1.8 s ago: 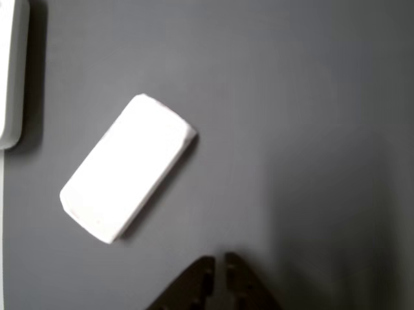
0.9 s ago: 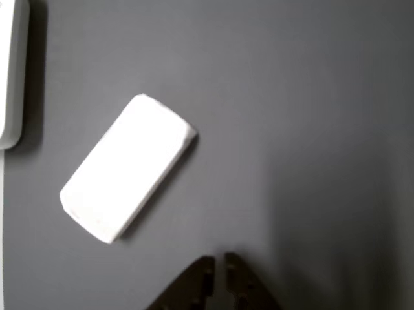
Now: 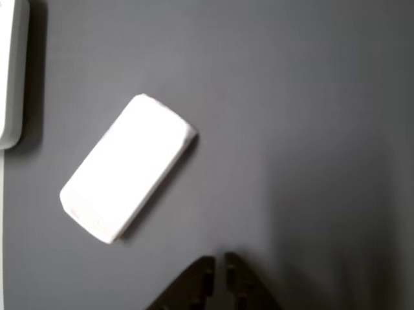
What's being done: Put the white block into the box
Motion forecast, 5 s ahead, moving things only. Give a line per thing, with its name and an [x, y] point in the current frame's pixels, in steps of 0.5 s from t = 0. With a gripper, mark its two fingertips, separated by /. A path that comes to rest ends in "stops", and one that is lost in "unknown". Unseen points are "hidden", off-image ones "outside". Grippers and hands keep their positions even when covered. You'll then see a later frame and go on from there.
white block: [127, 169] [151, 137] [171, 159] [191, 182] [205, 200] [197, 201] [188, 203] [176, 205] [163, 211] [164, 226] [162, 235]
black gripper: [211, 258]/[228, 254] [211, 258]/[228, 254] [211, 258]/[229, 254] [211, 258]/[229, 254] [206, 258]/[229, 254] [180, 255]/[228, 254] [155, 252]/[227, 253] [128, 252]/[227, 253] [105, 254]/[226, 253] [102, 255]/[226, 253] [99, 255]/[226, 253]

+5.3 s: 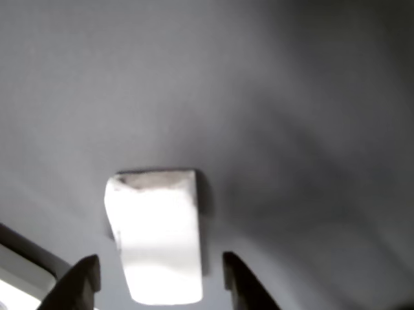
white block: [157, 236] [160, 242] [162, 249] [167, 256] [182, 261] [191, 264] stops
black gripper: [96, 256]/[226, 253] [102, 255]/[226, 253] [108, 253]/[226, 253] [117, 252]/[227, 253] [137, 252]/[232, 254] [149, 251]/[234, 255] stops

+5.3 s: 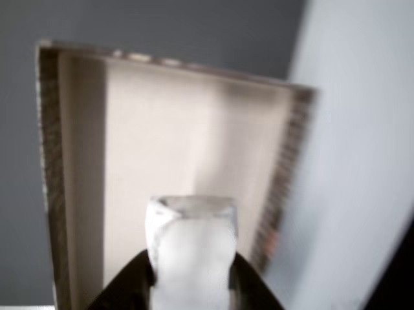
white block: [191, 264] [191, 264] [188, 265] [204, 261] [253, 249] [302, 238] [408, 265] hidden hidden hidden hidden
black gripper: [149, 250]/[235, 253] [149, 250]/[235, 253] [144, 250]/[233, 253] [143, 251]/[229, 253] [155, 251]/[228, 253] [166, 252]/[228, 253] [203, 256]/[228, 254] [211, 258]/[228, 254] stops

